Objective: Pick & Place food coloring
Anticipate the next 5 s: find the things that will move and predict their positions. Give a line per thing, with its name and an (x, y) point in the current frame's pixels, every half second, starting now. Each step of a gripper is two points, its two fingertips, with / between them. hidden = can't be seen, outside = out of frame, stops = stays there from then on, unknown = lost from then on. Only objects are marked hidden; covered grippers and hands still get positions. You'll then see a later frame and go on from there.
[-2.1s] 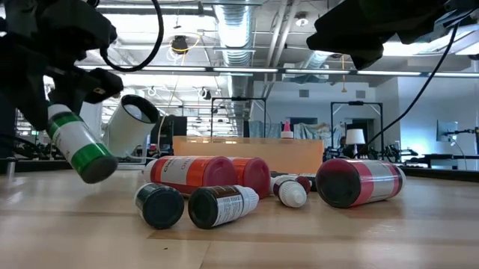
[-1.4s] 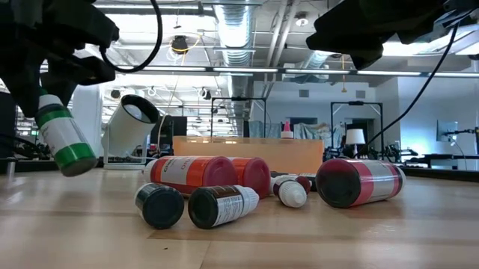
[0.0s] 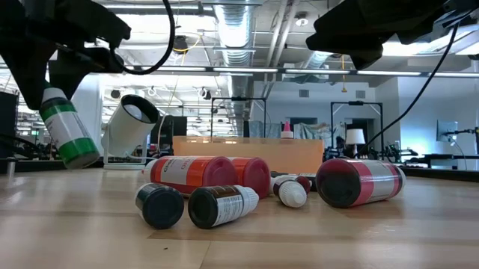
green food coloring bottle: (67, 127) (43, 126) (24, 132) (22, 136) (26, 138) (32, 140) (39, 140) (43, 140) stops
robot's left gripper: (54, 113)/(33, 110) (29, 108)/(9, 106) (8, 112)/outside (8, 115)/outside (8, 116)/outside (17, 117)/outside (47, 117)/(23, 117) (45, 108)/(23, 106) (41, 115)/(18, 110) (51, 124)/(30, 118) (58, 120)/(38, 113)

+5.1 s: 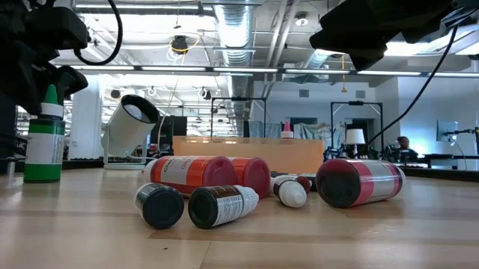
green food coloring bottle: (46, 140) (50, 140) (53, 140) (80, 126) (148, 68) (168, 97) (188, 125) (199, 144) (199, 148) (206, 152) (218, 142)
robot's left gripper: (58, 120)/(38, 114) (63, 120)/(48, 115) (65, 119)/(51, 115) (88, 103)/(77, 98) (147, 52)/(144, 48) (191, 80)/(191, 79) (203, 116)/(204, 116) (197, 125)/(198, 125) (198, 127)/(200, 127) (203, 139)/(205, 140) (218, 131)/(220, 131)

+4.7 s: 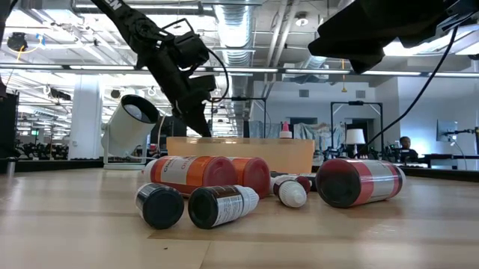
green food coloring bottle: (209, 152) (225, 135) (242, 135) (254, 140) (255, 145) (256, 148) (259, 149) stops
robot's left gripper: (207, 137)/(209, 137) (226, 124)/(228, 123) (240, 124)/(242, 122) (252, 123)/(255, 121) (256, 126)/(258, 125) (258, 134)/(261, 133) (259, 139)/(261, 139) (259, 139)/(262, 138) (258, 138)/(263, 137) (252, 120)/(257, 118) (191, 72)/(181, 62)
robot's right gripper: (319, 37)/(310, 50) (317, 38)/(309, 51) (316, 38)/(308, 51) (317, 45)/(309, 58) (317, 45)/(309, 58) (318, 48)/(310, 60) stops

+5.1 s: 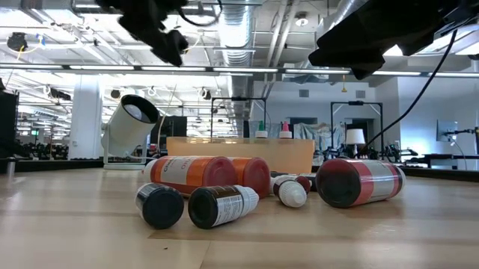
dark bottle with pink label: (362, 182) (362, 182) (362, 182) (360, 182) (358, 182) (356, 181) (353, 181) (347, 176) (347, 146) (352, 87) (442, 109)
robot's left gripper: (178, 64)/(164, 52) (133, 69)/(100, 52) (131, 58)/(97, 41) (141, 57)/(110, 41) (143, 57)/(113, 42) (142, 58)/(113, 42) (143, 58)/(114, 42) (143, 58)/(114, 42) (142, 59)/(113, 43) (142, 59)/(112, 44) (140, 61)/(110, 47)
robot's right gripper: (318, 49)/(310, 61) (349, 80)/(336, 89) (391, 158)/(375, 158) (405, 171)/(385, 167) (393, 168)/(374, 165) (406, 185)/(385, 181) (417, 192)/(397, 189) (406, 189)/(399, 188) (409, 149)/(403, 149) (409, 70)/(404, 72) outside

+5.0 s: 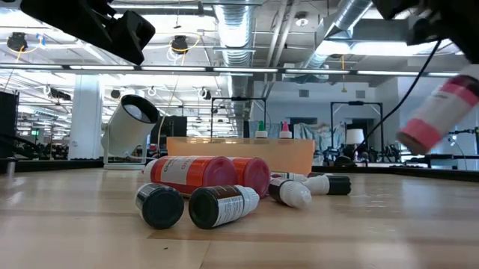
dark bottle with pink label: (442, 109) (478, 126) (457, 135) (453, 136) (471, 131) (455, 135) (454, 137) (475, 142) (463, 145) (458, 140) (478, 143)
robot's left gripper: (140, 61)/(110, 47) (140, 61)/(110, 48) (140, 61)/(110, 48) (140, 61)/(109, 48) (140, 61)/(109, 48) (140, 62)/(109, 48) (136, 62)/(104, 48) (126, 56)/(90, 41) stops

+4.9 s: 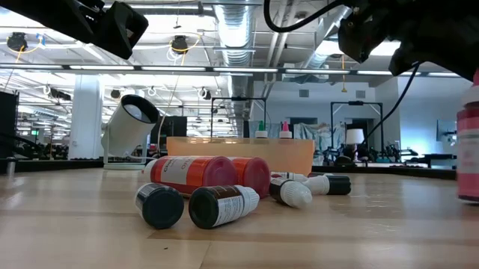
robot's left gripper: (128, 55)/(92, 40) (128, 55)/(92, 40) (128, 55)/(92, 39) (130, 54)/(94, 39) (145, 39)/(112, 25) (151, 35)/(121, 21) (152, 33)/(122, 18) (154, 74)/(123, 68) (159, 66)/(128, 59) stops
robot's right gripper: outside outside (450, 56)/(442, 63) outside outside outside outside outside outside outside outside

